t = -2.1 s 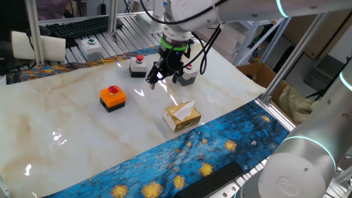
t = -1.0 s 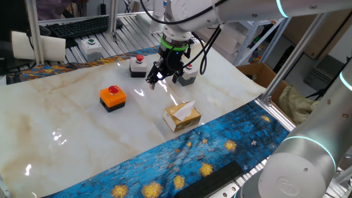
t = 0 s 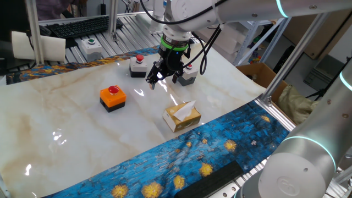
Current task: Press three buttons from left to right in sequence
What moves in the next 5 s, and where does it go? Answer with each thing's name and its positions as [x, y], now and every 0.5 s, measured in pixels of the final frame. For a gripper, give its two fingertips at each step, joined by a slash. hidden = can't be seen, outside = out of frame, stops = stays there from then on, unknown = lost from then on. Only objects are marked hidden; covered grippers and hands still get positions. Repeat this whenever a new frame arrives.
gripper: [151, 89]/[172, 83] [151, 88]/[172, 84] [156, 88]/[167, 88] [160, 88]/[162, 89] stops

